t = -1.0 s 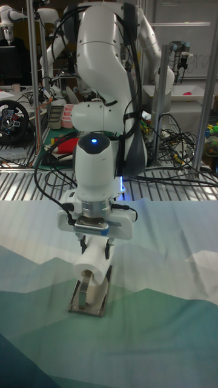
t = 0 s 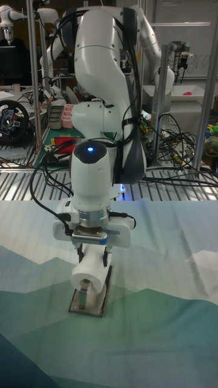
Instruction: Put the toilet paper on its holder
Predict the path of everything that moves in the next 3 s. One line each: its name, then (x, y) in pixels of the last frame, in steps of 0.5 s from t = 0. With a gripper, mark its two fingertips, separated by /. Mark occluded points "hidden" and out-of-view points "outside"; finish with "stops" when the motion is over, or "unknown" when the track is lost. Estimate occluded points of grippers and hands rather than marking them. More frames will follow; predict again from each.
robot gripper: (81, 263)/(105, 267) (79, 263)/(107, 268) (78, 264)/(108, 269) (78, 261)/(110, 267) (83, 248)/(115, 253) (89, 234)/(120, 239) (92, 225)/(123, 231)

